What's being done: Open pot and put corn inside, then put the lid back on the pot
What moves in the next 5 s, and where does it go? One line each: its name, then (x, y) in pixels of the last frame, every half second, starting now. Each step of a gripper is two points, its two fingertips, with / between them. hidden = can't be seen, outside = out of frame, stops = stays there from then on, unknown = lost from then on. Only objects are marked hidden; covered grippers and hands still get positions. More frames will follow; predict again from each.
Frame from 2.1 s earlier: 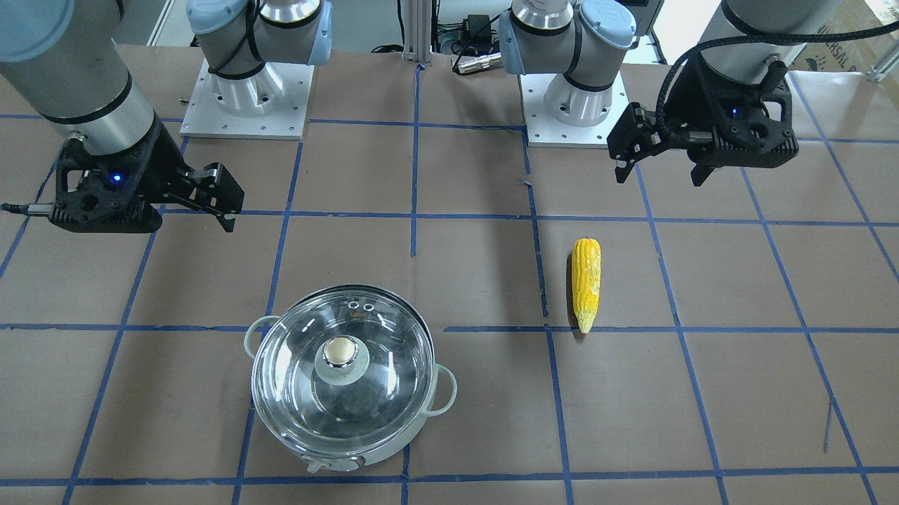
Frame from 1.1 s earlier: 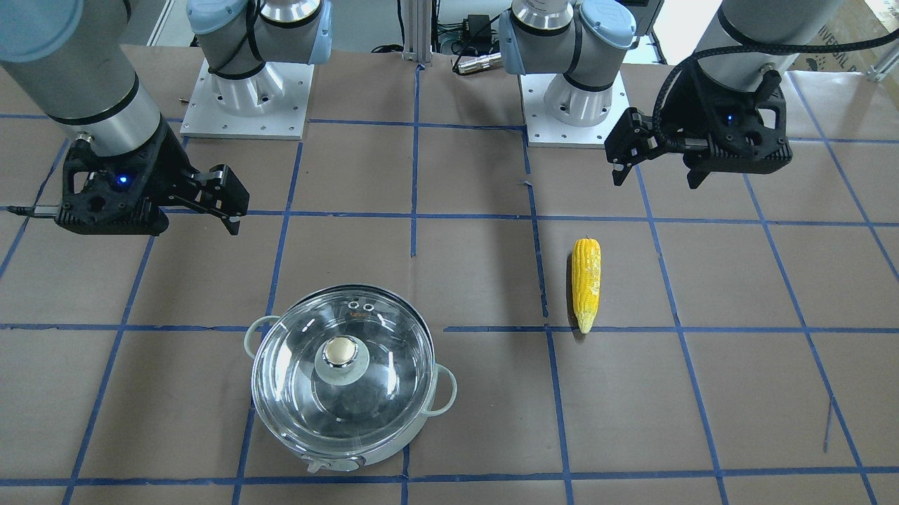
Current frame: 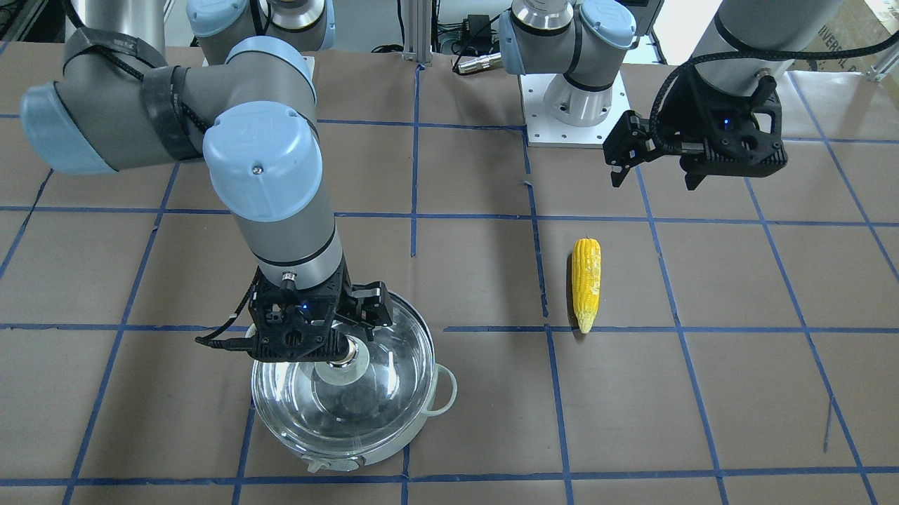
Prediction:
glass pot lid with knob: (343, 369) (343, 369) (343, 369) (333, 361) (296, 329) (236, 295) (174, 262) (173, 256) stops
robot's left gripper: (685, 184)/(618, 182) (684, 185)/(616, 183) (683, 185)/(615, 183) (683, 185)/(616, 183) (683, 185)/(615, 183) (668, 199)/(606, 194) (624, 248)/(573, 241) (605, 279)/(559, 271) (608, 283)/(564, 276) (595, 283)/(574, 280) (595, 285)/(572, 284)
robot's right gripper: (370, 336)/(301, 338) (375, 361)/(308, 363) (369, 367)/(316, 369) (354, 357)/(318, 358) (323, 325)/(284, 325) (218, 281)/(175, 278) (185, 260)/(143, 257) (185, 251)/(144, 249) stops

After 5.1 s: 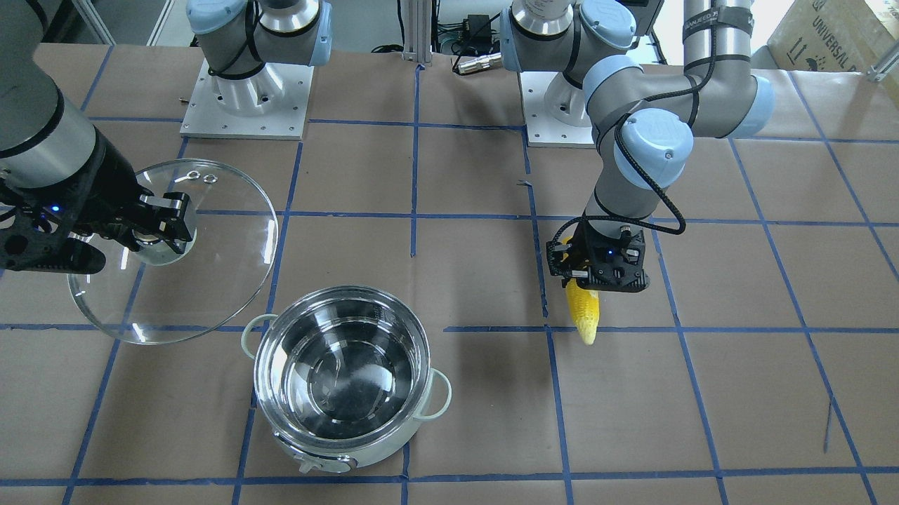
glass pot lid with knob: (173, 252) (169, 252) (161, 253) (146, 254) (177, 260) (225, 269) (273, 278) (295, 303) (316, 330) (337, 356) (340, 360)
yellow corn cob: (582, 292) (491, 333) (417, 364) (372, 379) (360, 381) stops
robot's left gripper: (590, 285)/(567, 284) (515, 297)/(489, 295) (421, 346)/(402, 344) (378, 363)/(361, 361) (380, 369)/(341, 363) (426, 359)/(360, 353) (600, 287)/(531, 281) (670, 183)/(605, 184) (678, 196)/(610, 193) (697, 216)/(624, 212) (694, 236)/(624, 233)
robot's right gripper: (185, 249)/(144, 247) (183, 249)/(142, 247) (175, 250)/(134, 248) (154, 252)/(113, 248) (151, 251)/(110, 248) (157, 249)/(116, 247) (281, 271)/(241, 273) (349, 314)/(312, 319) (352, 350)/(317, 354) (355, 354)/(320, 358) (361, 354)/(325, 359)

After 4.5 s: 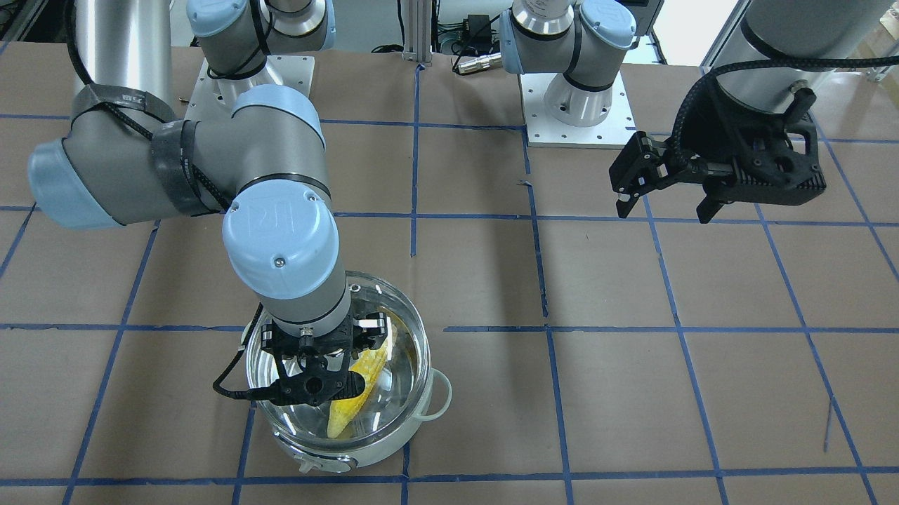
robot's left gripper: (697, 216)/(624, 212) (694, 236)/(624, 234) (707, 223)/(637, 221) (703, 214)/(635, 213) (701, 219)/(634, 218) (701, 218)/(634, 217) (702, 216)/(634, 214) (703, 214)/(635, 212) (705, 213)/(637, 212) (709, 212)/(640, 210) (712, 208)/(642, 207)
robot's right gripper: (355, 354)/(320, 358) (361, 354)/(325, 359) (362, 360)/(327, 364) (361, 360)/(326, 364) (360, 363)/(324, 367) (369, 365)/(301, 372) (330, 353)/(255, 358) (229, 302)/(144, 301) (216, 258)/(132, 255) (217, 244)/(137, 241) (216, 245)/(137, 241)

